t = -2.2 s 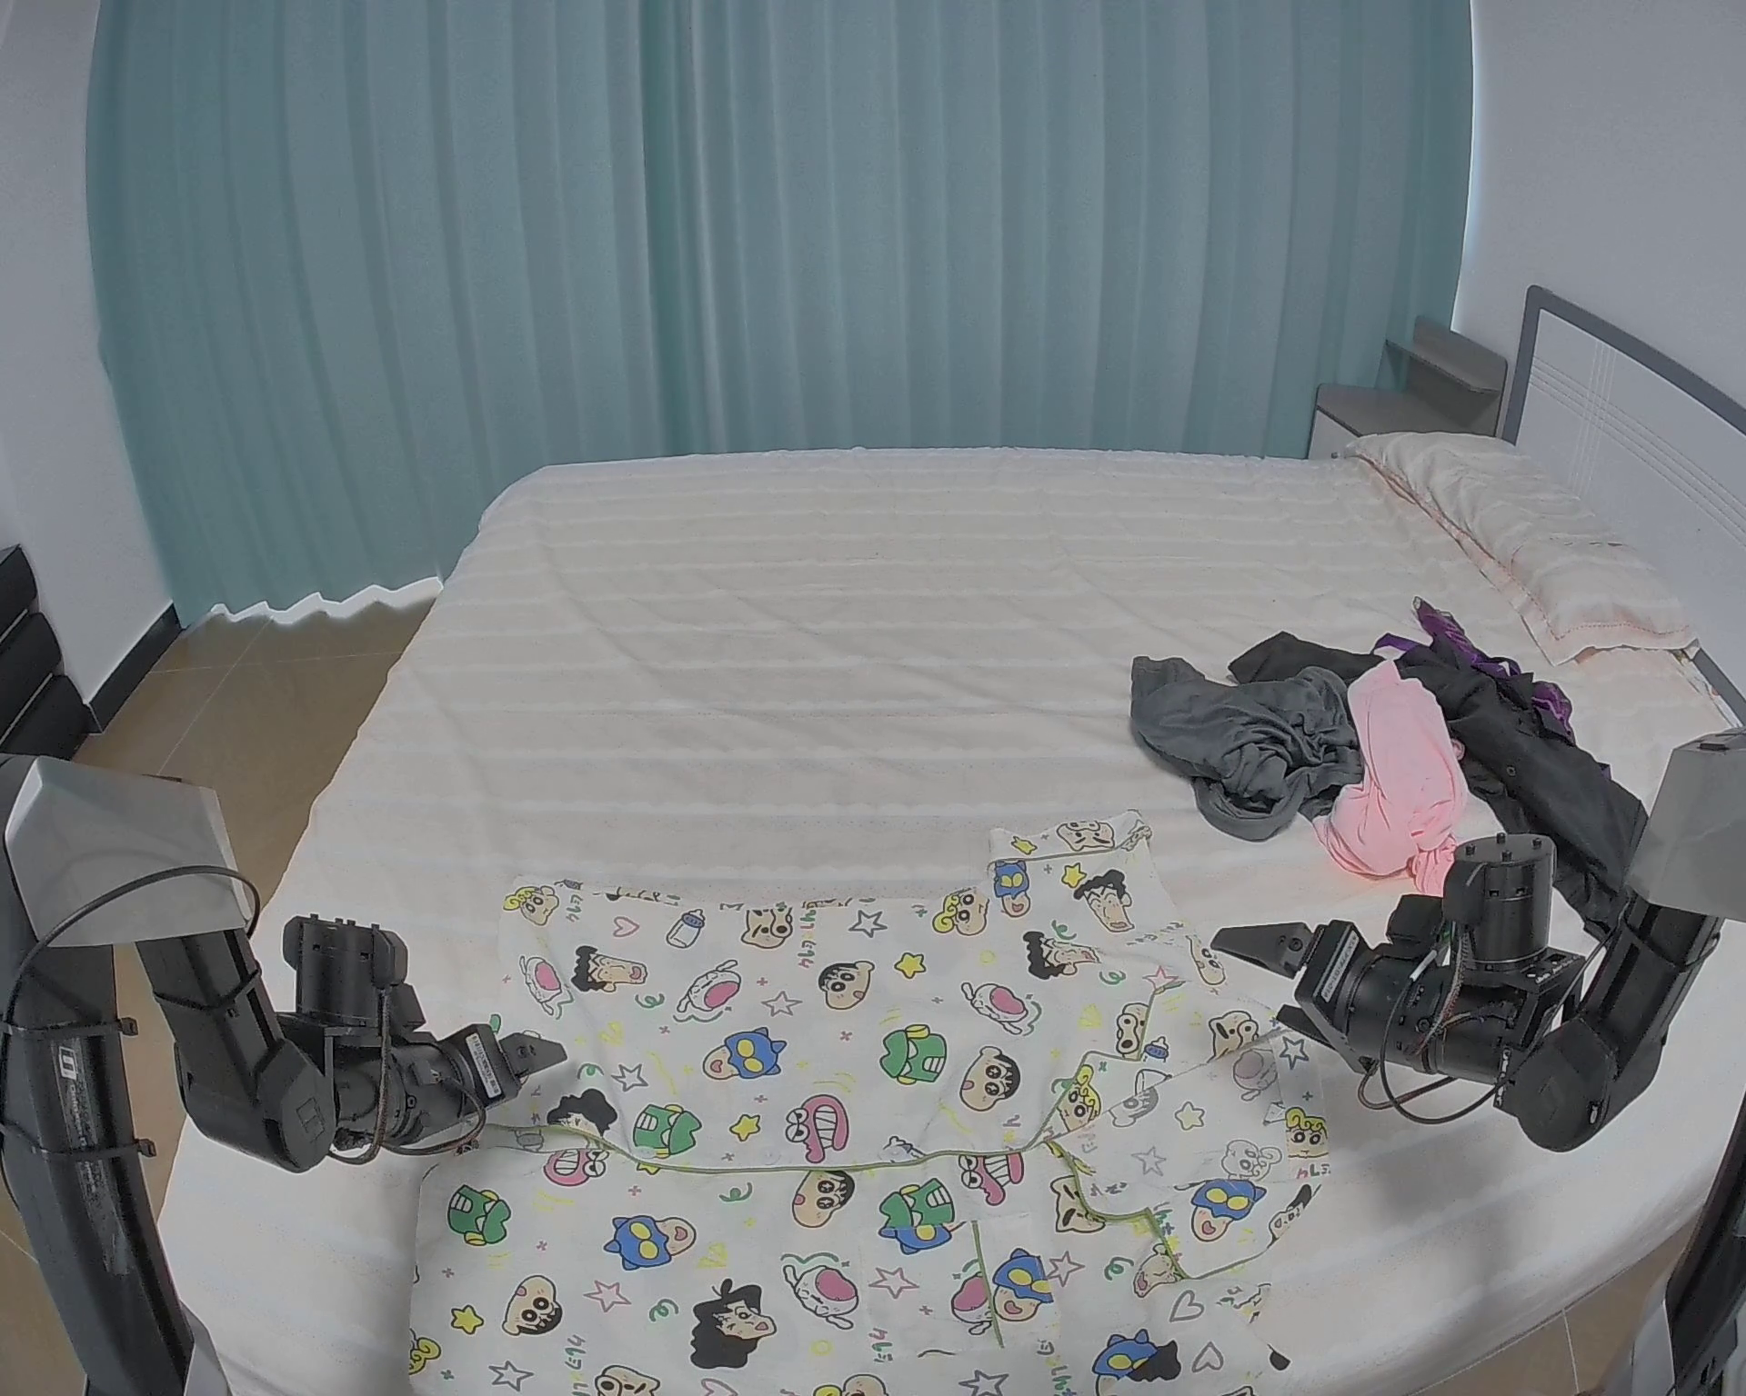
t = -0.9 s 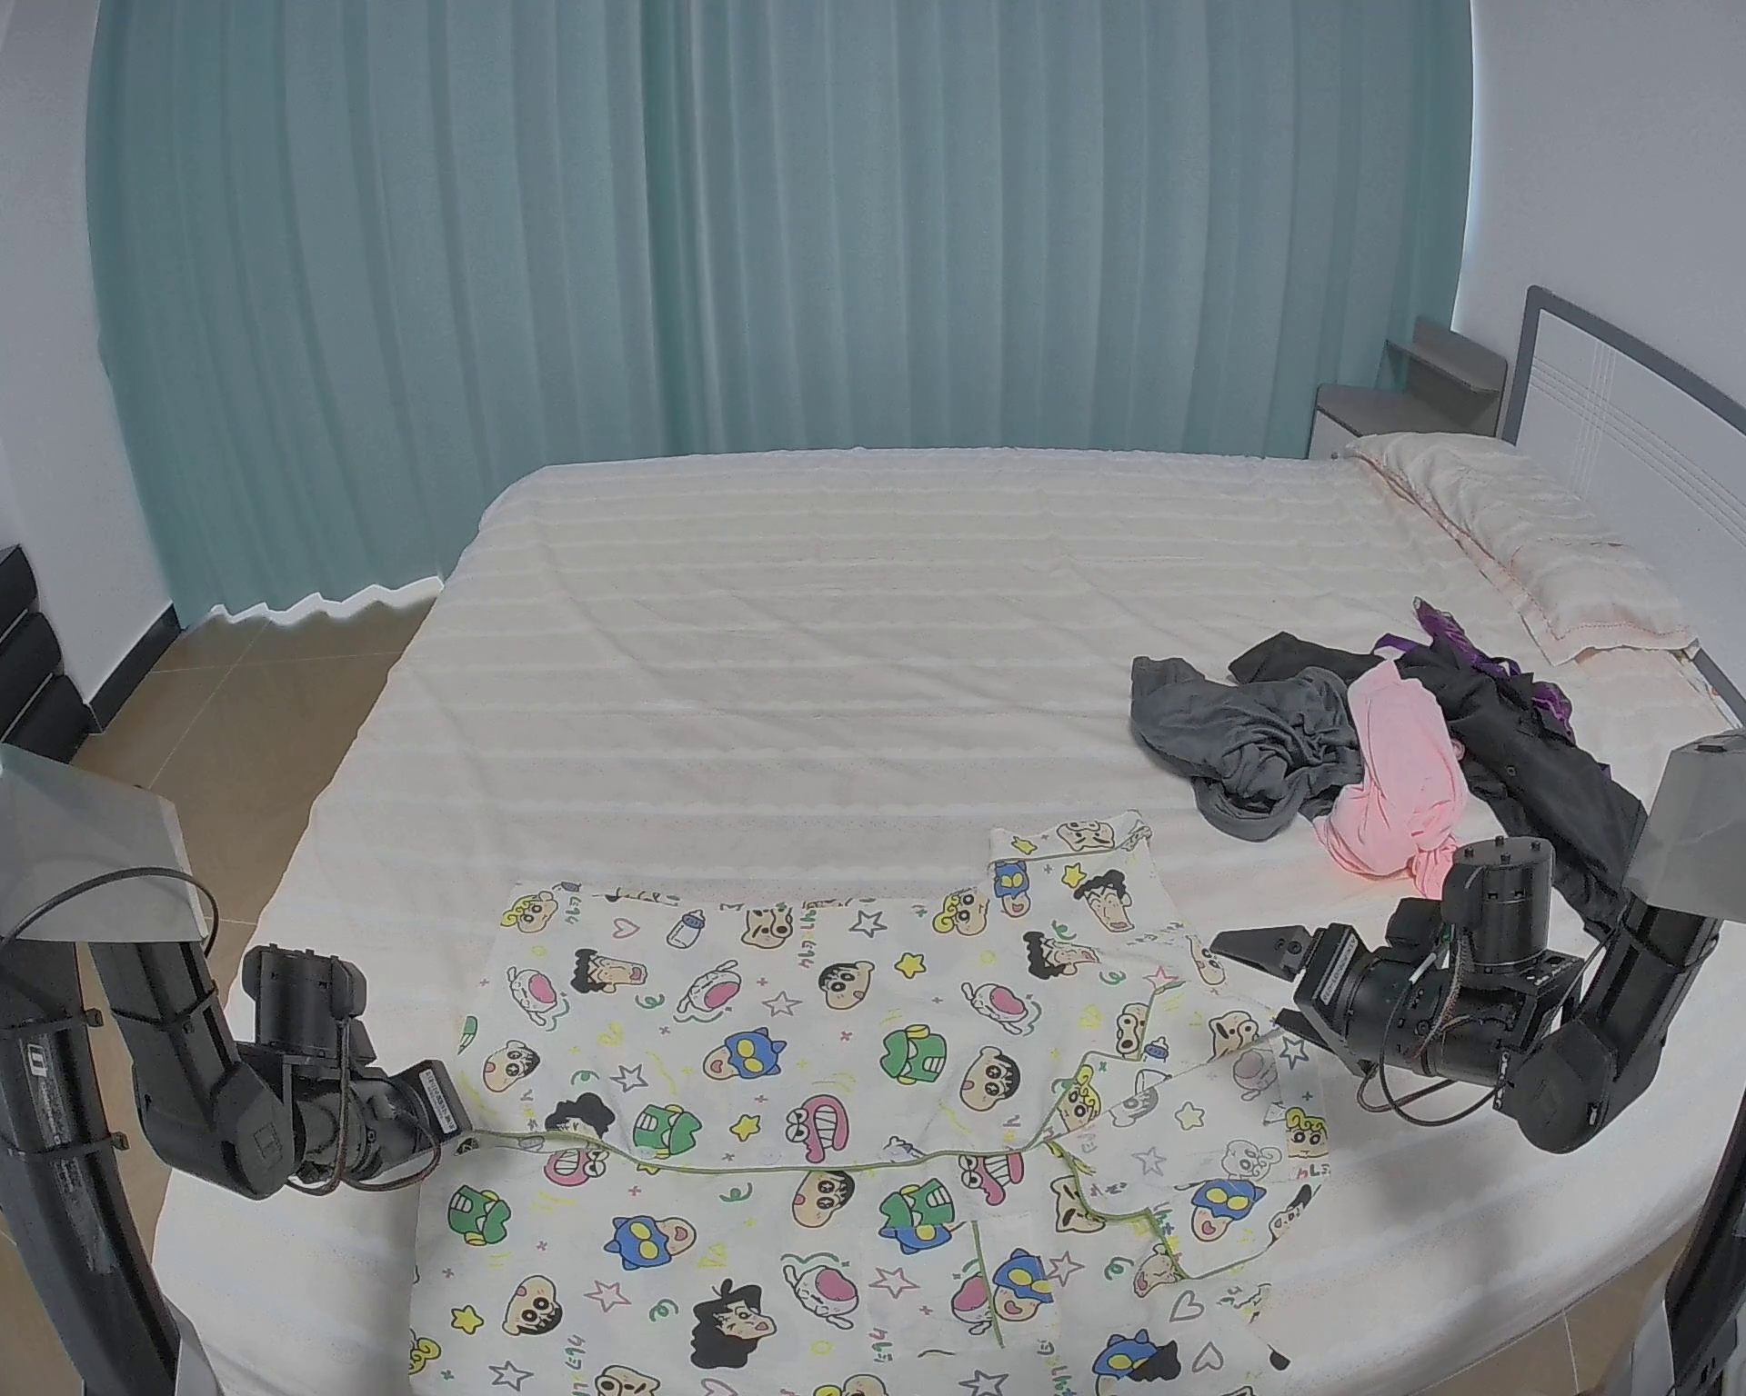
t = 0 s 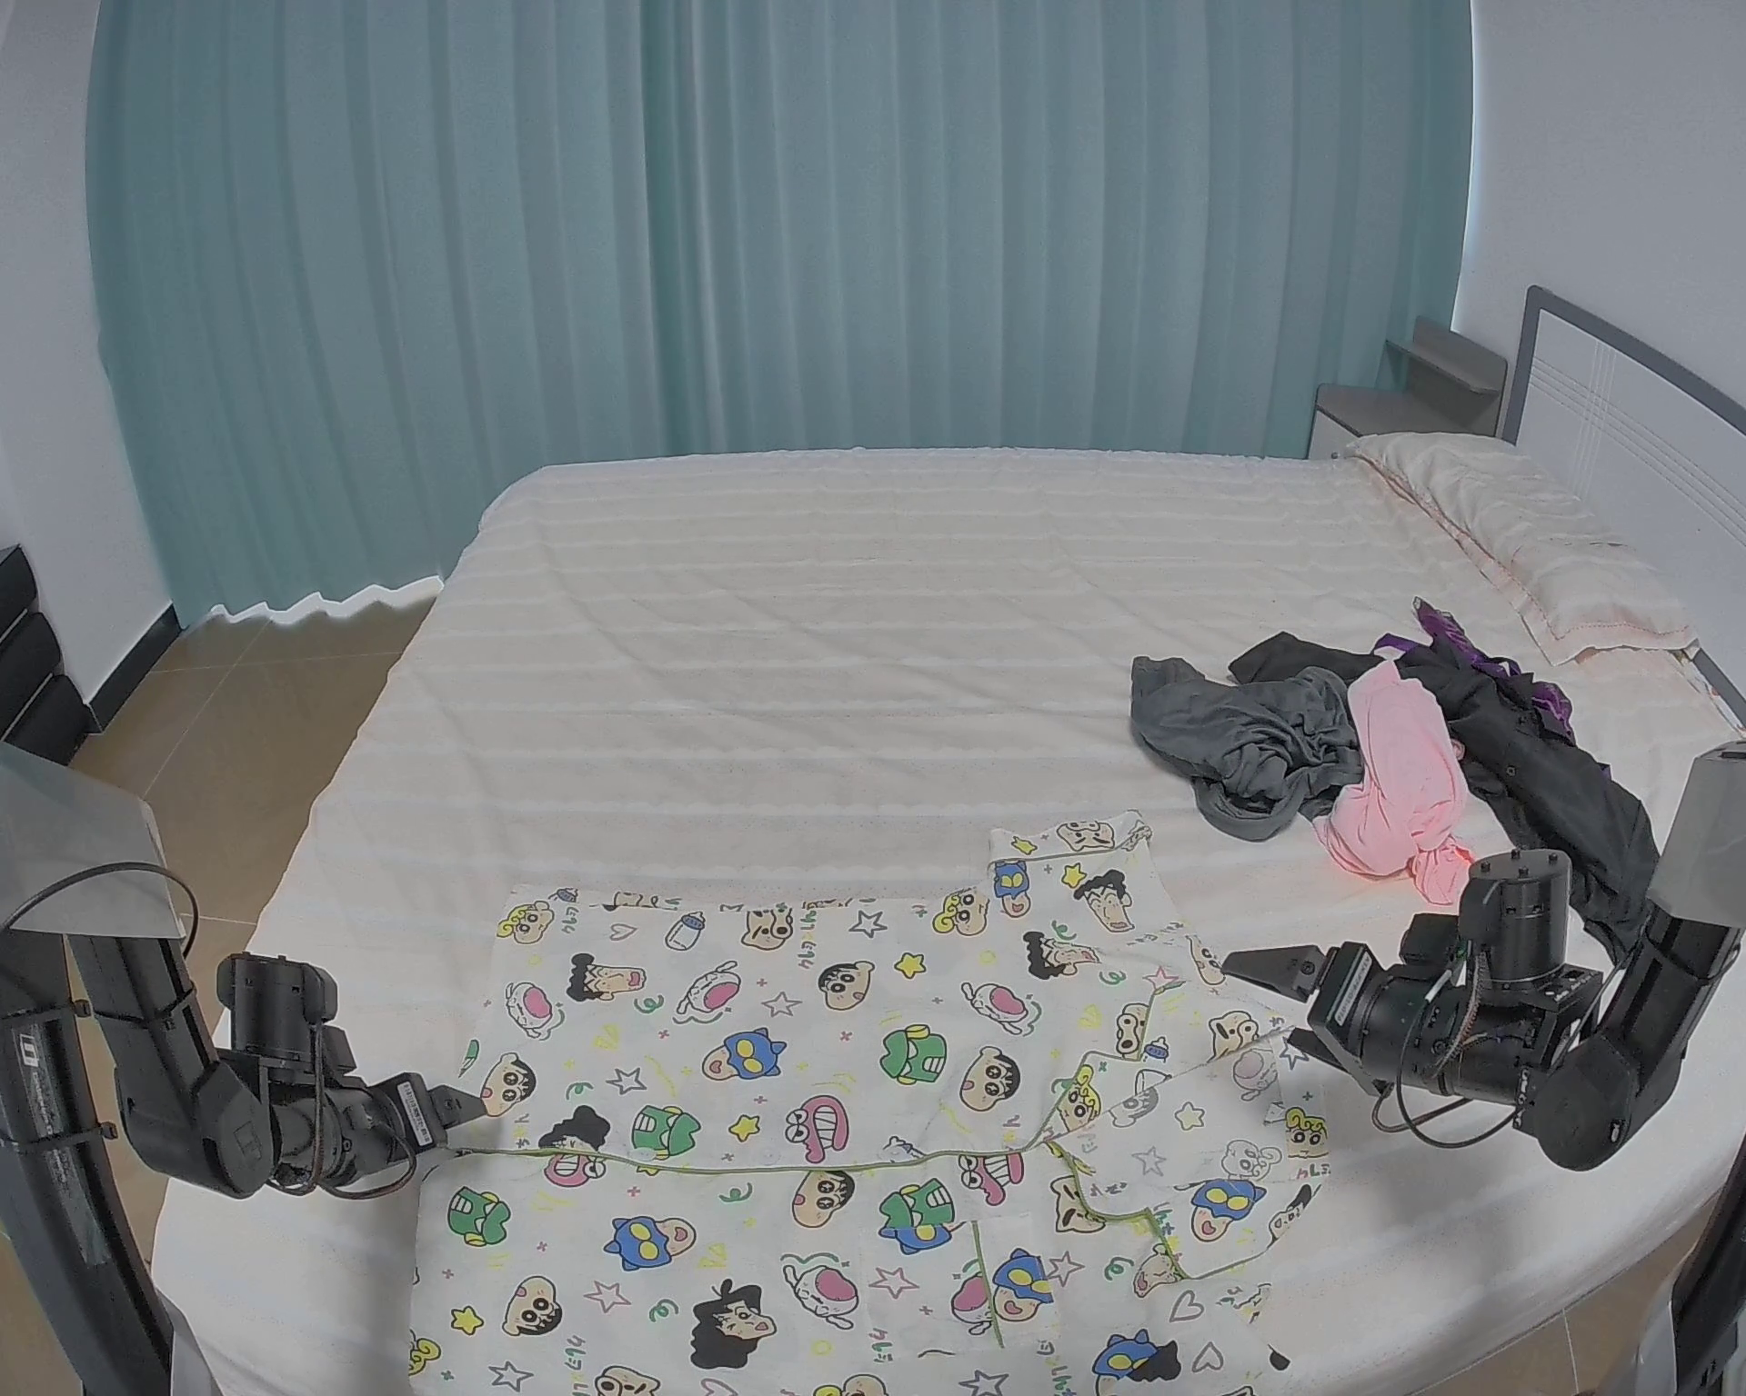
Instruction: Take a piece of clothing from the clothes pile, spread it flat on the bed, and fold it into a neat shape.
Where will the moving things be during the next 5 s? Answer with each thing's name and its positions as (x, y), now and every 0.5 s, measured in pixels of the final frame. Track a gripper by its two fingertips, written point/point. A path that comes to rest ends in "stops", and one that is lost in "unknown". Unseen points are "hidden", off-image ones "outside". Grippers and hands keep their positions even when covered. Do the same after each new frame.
white cartoon-print pajama shirt: (865, 1145) (865, 1128) (865, 1083) (865, 1026) (865, 1020) (865, 1020) (868, 1017) (872, 1010) (876, 1003) (878, 986) (881, 962)
robot's left gripper: (390, 1149)/(482, 1112) (409, 1223)/(490, 1166) (421, 1262)/(508, 1212) (418, 1274)/(520, 1225) (452, 1251)/(560, 1207) (486, 1211)/(513, 1199) (488, 1196)/(494, 1193) (475, 1101)/(479, 1097) (459, 1089)/(463, 1085) (459, 1087)/(463, 1083) (475, 1086)/(479, 1082)
robot's right gripper: (1231, 967)/(1295, 1037) (1257, 1038)/(1322, 1103) (1244, 1055)/(1310, 1118) (1244, 1062)/(1309, 1123) (1248, 1067)/(1313, 1127) (1247, 1070)/(1312, 1129) (1249, 1107)/(1328, 1143) (1193, 1130)/(1275, 1141) (1147, 1121)/(1229, 1132) (1214, 1007)/(1218, 1008) (1192, 957)/(1236, 974)

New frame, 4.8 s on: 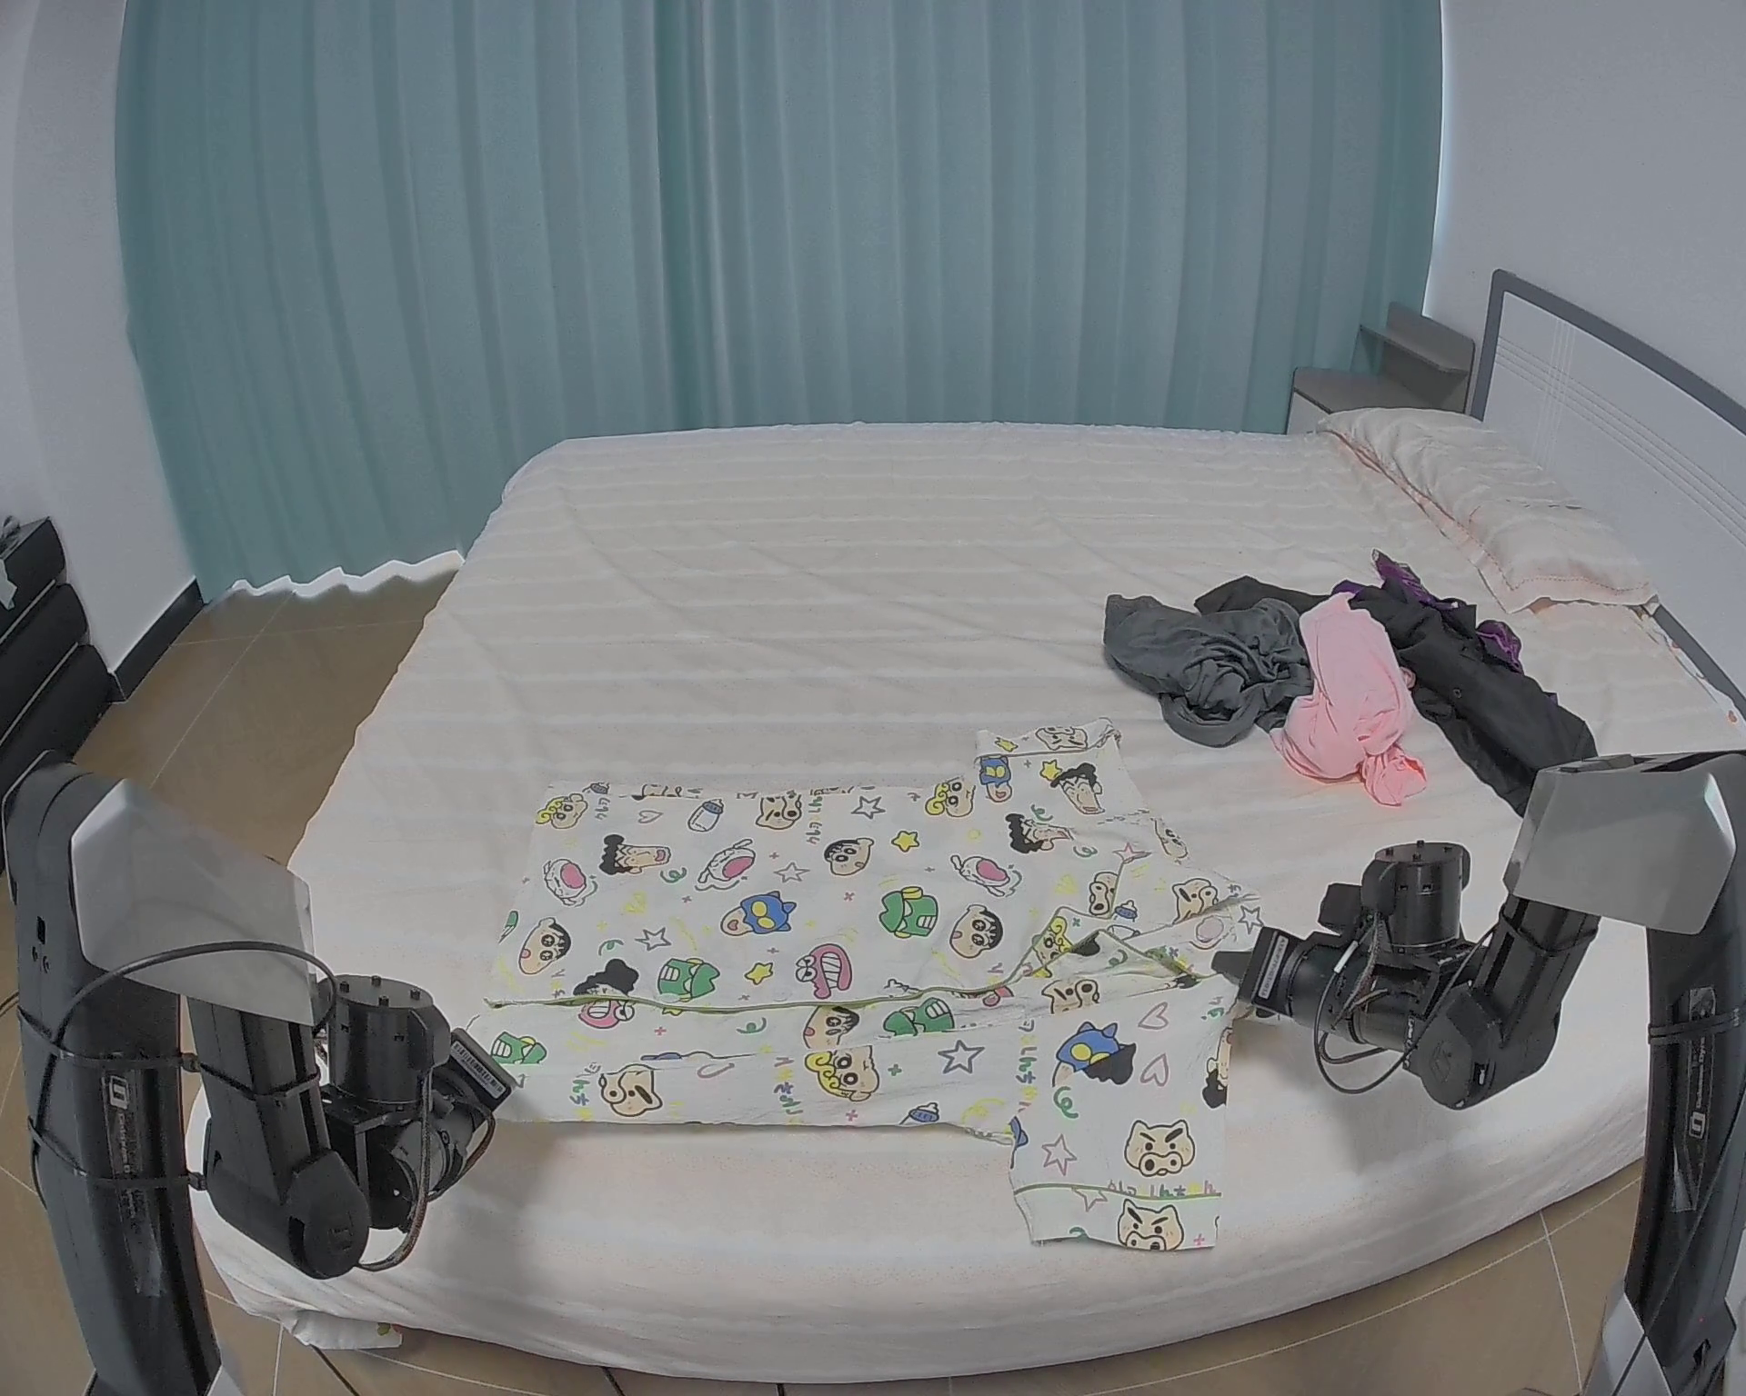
white cartoon-print pajama shirt: (881, 960) (882, 966) (884, 968) (884, 968) (884, 968) (884, 968) (884, 968) (884, 995) (881, 1009) (881, 1019) (881, 1042)
robot's left gripper: (468, 1078)/(472, 1074) (482, 1099)/(485, 1095) (487, 1106)/(491, 1102) (487, 1107)/(491, 1103) (489, 1105)/(493, 1101) (490, 1106)/(495, 1102) (489, 1106)/(493, 1102) (480, 1121)/(484, 1117) (500, 1163)/(505, 1161) (481, 1199)/(487, 1197) (452, 1246)/(459, 1247)
robot's right gripper: (1221, 954)/(1225, 956) (1209, 1001)/(1290, 1024) (1255, 1080)/(1334, 1097) (1179, 1194)/(1265, 1190) (1140, 1218)/(1231, 1209) (1129, 1202)/(1212, 1192) (1177, 1198)/(1182, 1198) (1261, 1213)/(1265, 1213) (1290, 1224)/(1295, 1224) (1309, 1237)/(1314, 1237) (1326, 1271)/(1331, 1270)

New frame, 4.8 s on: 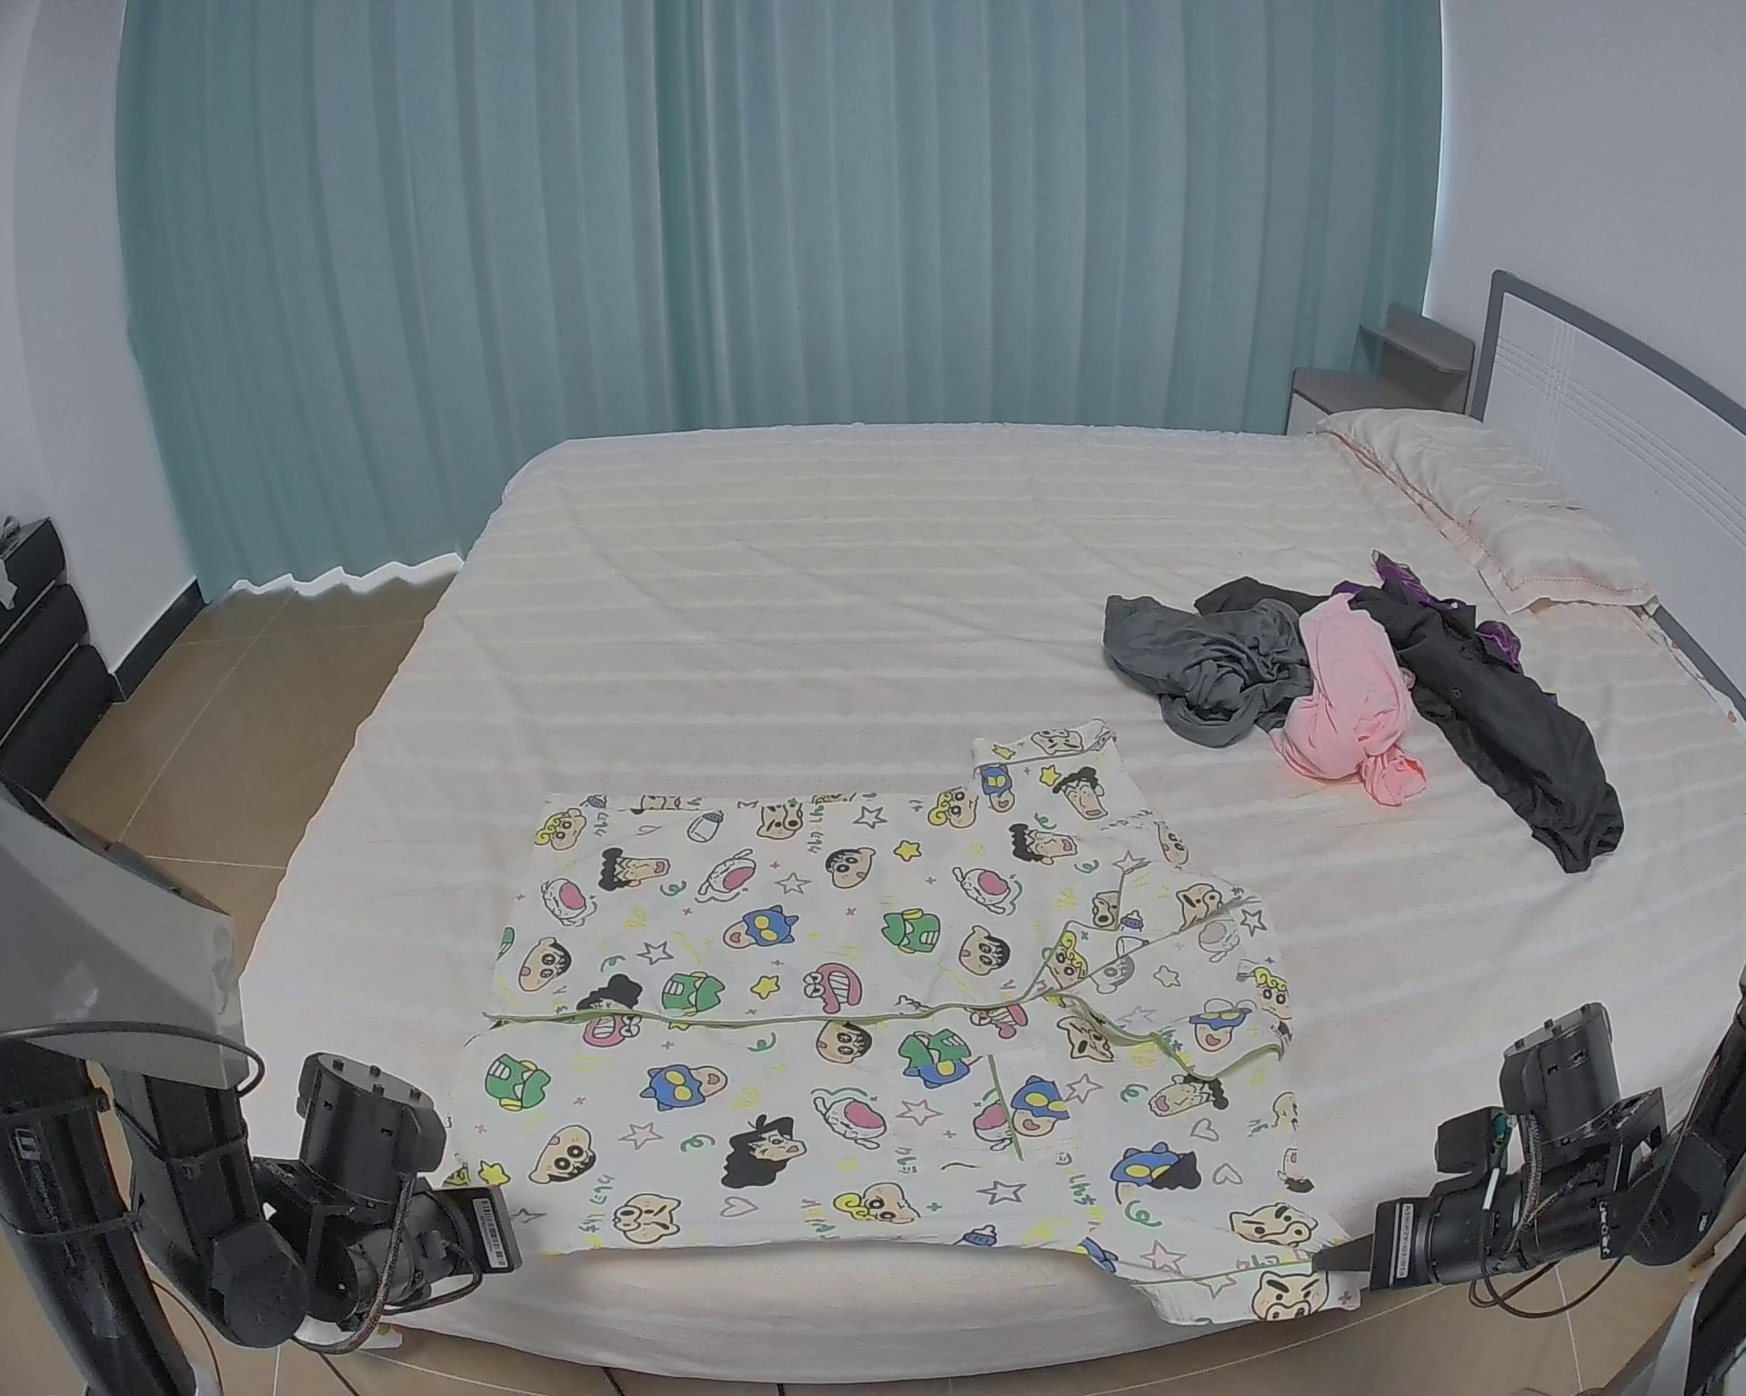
white cartoon-print pajama shirt: (881, 1025) (881, 1066) (883, 1064) (888, 1042) (883, 1016) (877, 998) stops
robot's left gripper: (469, 1220)/(475, 1220) (445, 1268)/(452, 1269) (458, 1232)/(465, 1233) (472, 1142)/(479, 1142) (499, 1092)/(505, 1091) (506, 1053)/(513, 1052) (522, 1038)/(527, 1035) (527, 1036)/(533, 1033) (491, 1073)/(591, 1014) (553, 1083)/(625, 982) (567, 1101)/(638, 999)
robot's right gripper: (1321, 1259)/(1327, 1259) (1329, 1302)/(1335, 1301) (1330, 1275)/(1336, 1274) (1318, 1158)/(1323, 1158) (1295, 1067)/(1300, 1068) (1262, 998)/(1267, 1000) (1235, 966)/(1240, 968) (1226, 958)/(1232, 961) (1202, 903)/(1272, 977) (1181, 906)/(1238, 1003) (1154, 973)/(1223, 1053)

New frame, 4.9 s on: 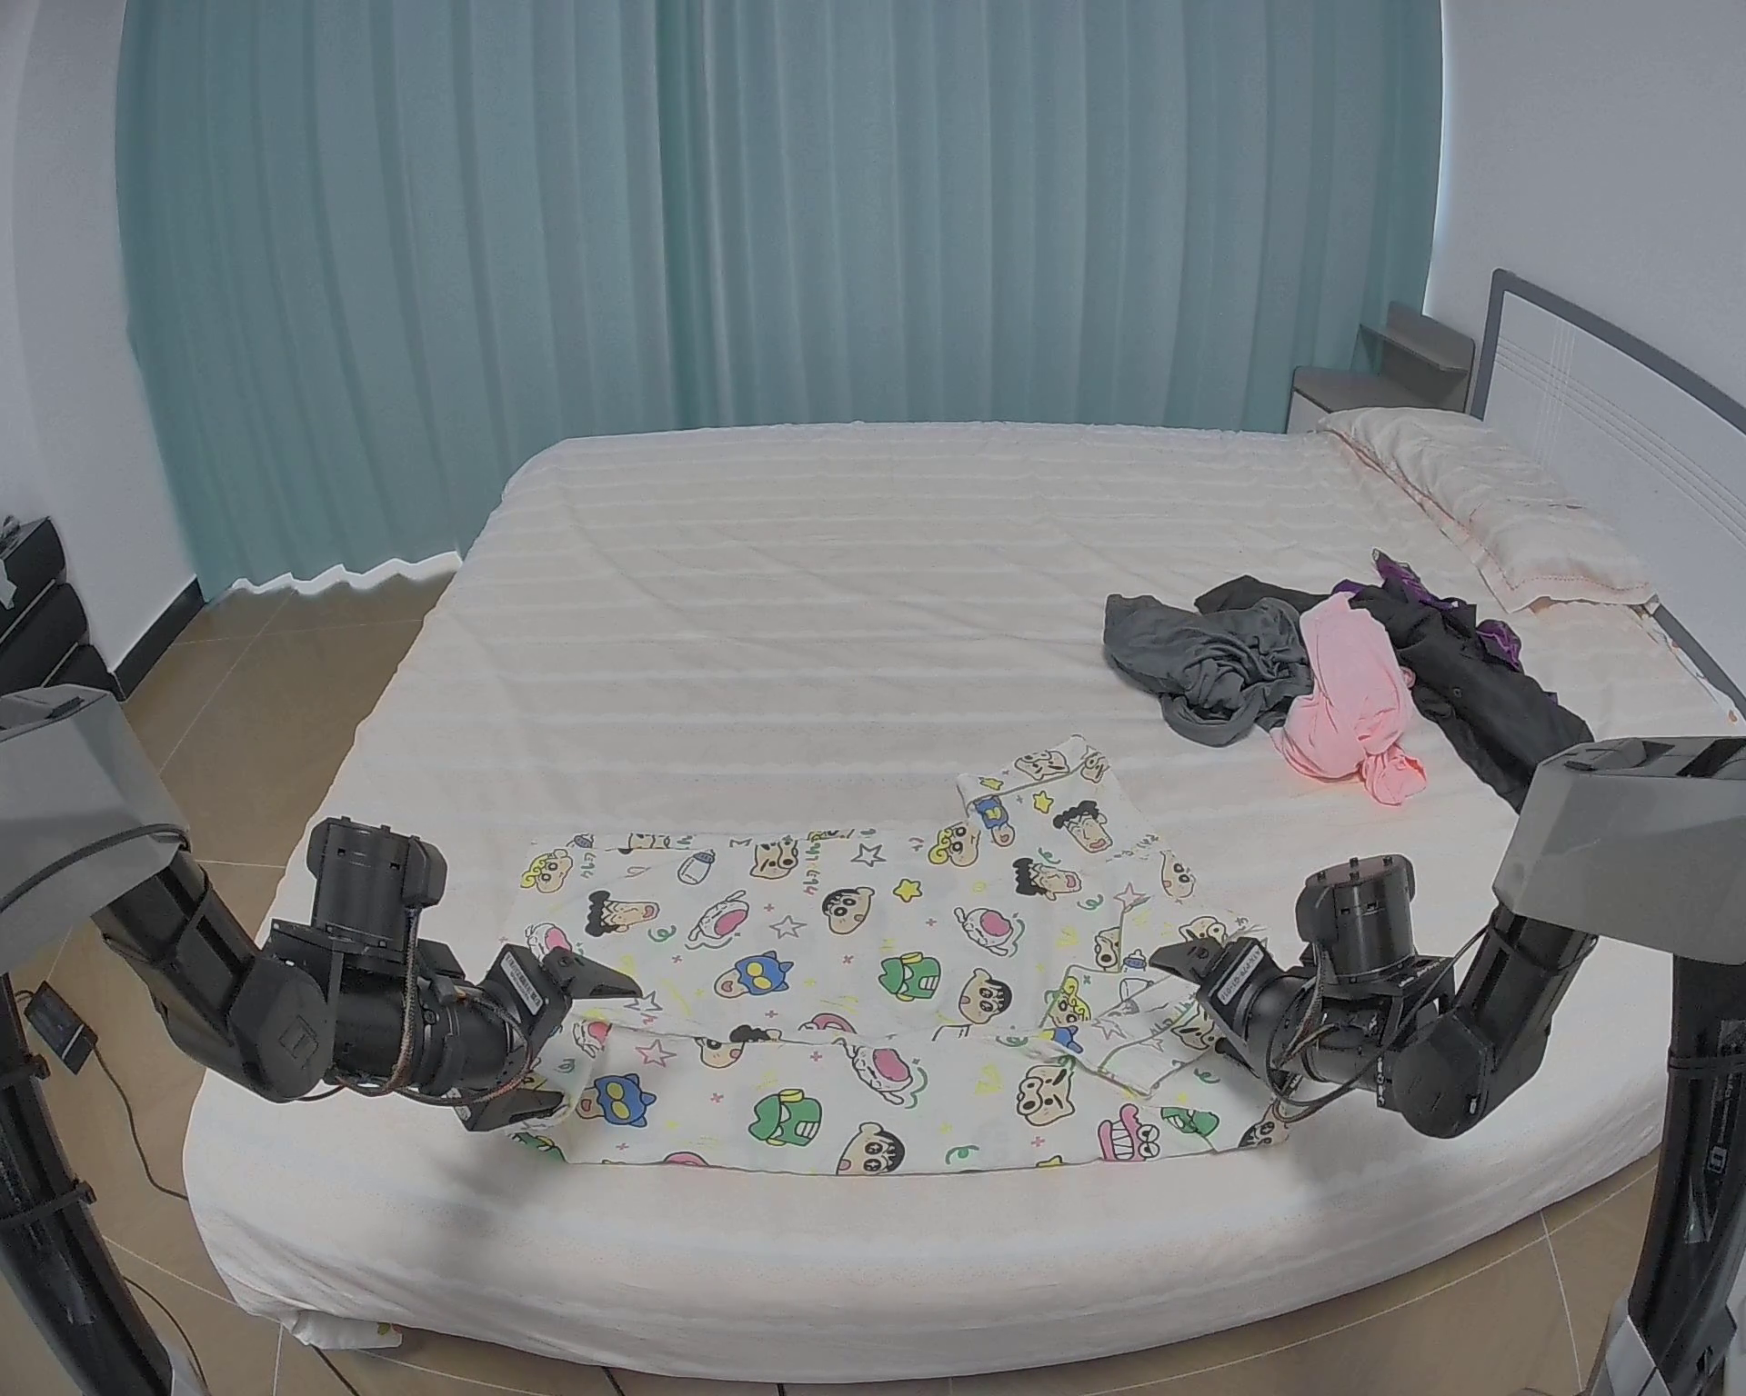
robot's right gripper: (1157, 961)/(1226, 1043) (1150, 969)/(1219, 1047) (1176, 1011)/(1183, 1019) (1198, 994)/(1201, 997) (1209, 956)/(1212, 959) (1209, 985)/(1212, 988) (1210, 1021)/(1214, 1023) (1157, 1040)/(1260, 1092) (1094, 999)/(1196, 1063) (917, 1015)/(1032, 1058) (893, 1044)/(1010, 1076)

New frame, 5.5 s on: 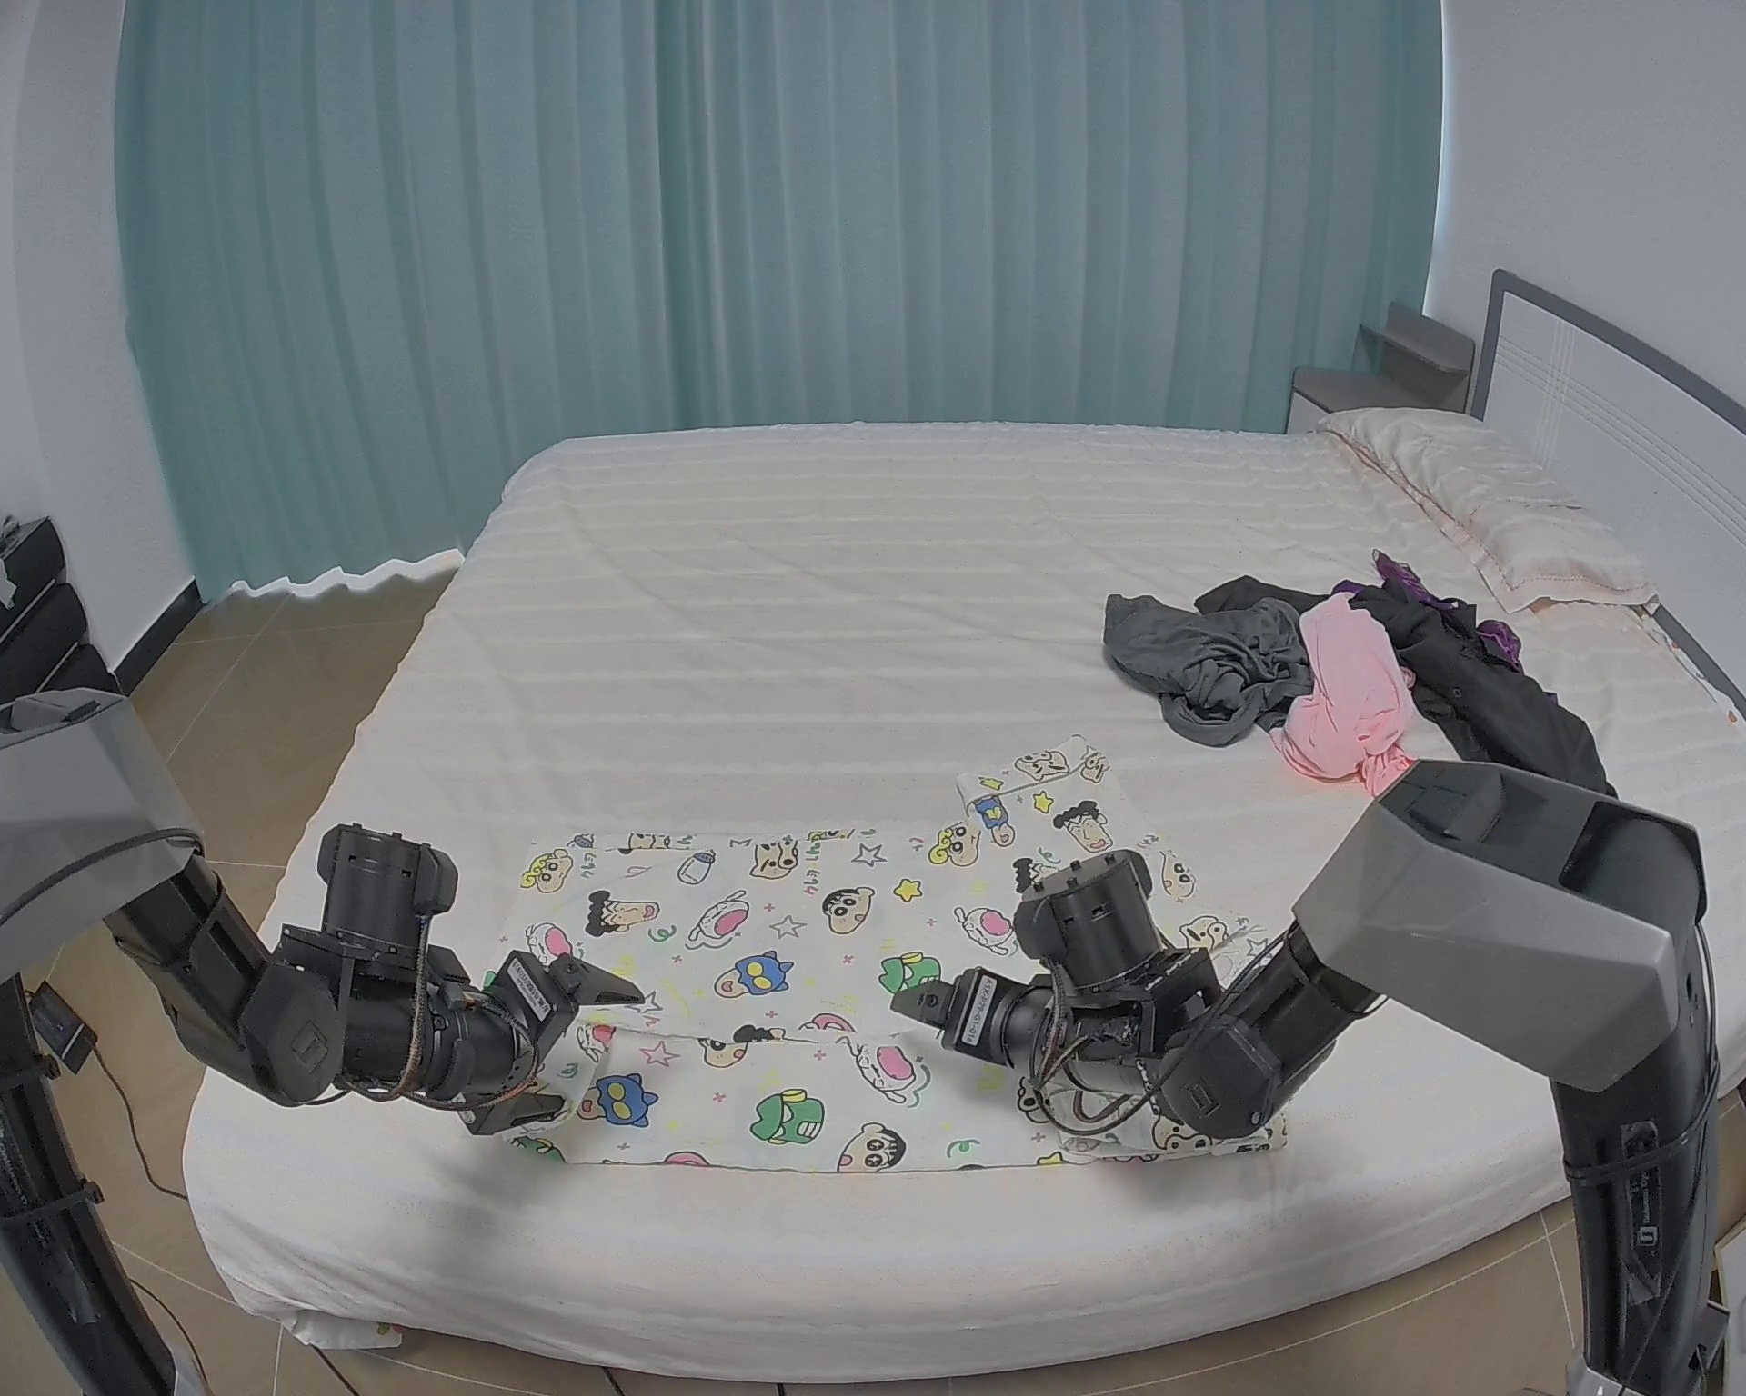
robot's left gripper: (565, 1104)/(638, 1004) (517, 1064)/(588, 964) (445, 1084)/(532, 1010) (504, 980)/(586, 942) (505, 1046)/(587, 1029) (521, 1052)/(541, 1047) (511, 1086)/(516, 1085) (494, 1086)/(499, 1086) stops
robot's right gripper: (903, 995)/(1013, 1036) (958, 986)/(1061, 1033) (1063, 971)/(1153, 1030) (1117, 977)/(1189, 1043) (1123, 990)/(1195, 1055) (1123, 992)/(1195, 1057) (1124, 995)/(1196, 1060) (1199, 979)/(1274, 1023) (1204, 1005)/(1273, 1035) (1181, 1040)/(1243, 1062) (1215, 1045)/(1218, 1046)

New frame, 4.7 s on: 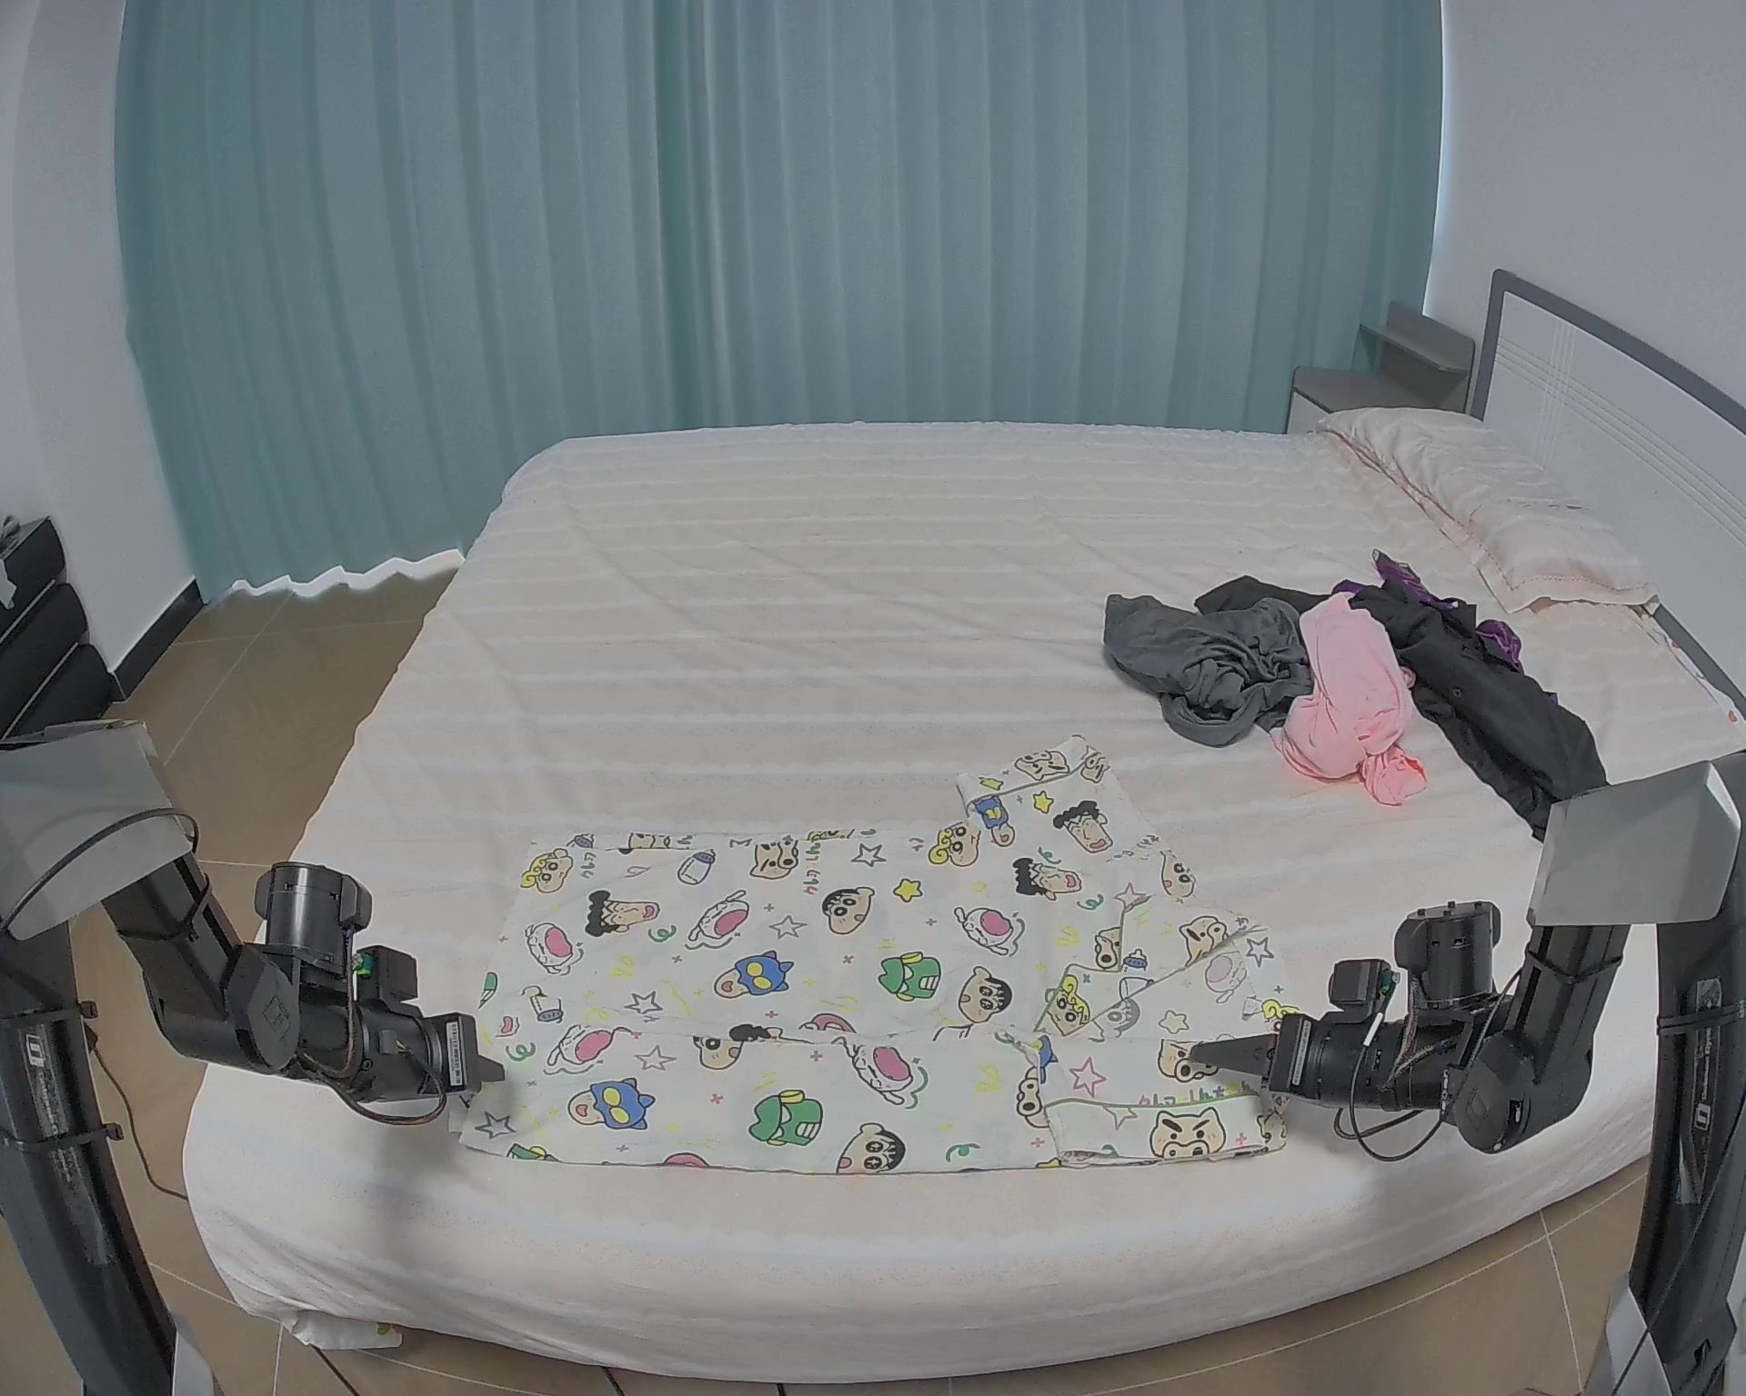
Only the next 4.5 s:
robot's left gripper: (496, 1076)/(501, 1075) (493, 1098)/(498, 1098) (483, 1085)/(488, 1084) (444, 1073)/(519, 1060) (498, 1037)/(580, 1012) (502, 1046)/(589, 1029) (525, 1057)/(529, 1057) (526, 1065)/(531, 1064) (464, 1055)/(560, 1031) (473, 1011)/(542, 945)
robot's right gripper: (1199, 1052)/(1224, 1061) (1220, 1012)/(1223, 1013) (1217, 983)/(1219, 984) (1189, 1001)/(1240, 1027) (1188, 1018)/(1244, 1045) (1180, 1029)/(1236, 1054) (1180, 1030)/(1236, 1054) (1180, 1031)/(1236, 1056) (1181, 1043)/(1238, 1069) (1196, 1028)/(1246, 1074)

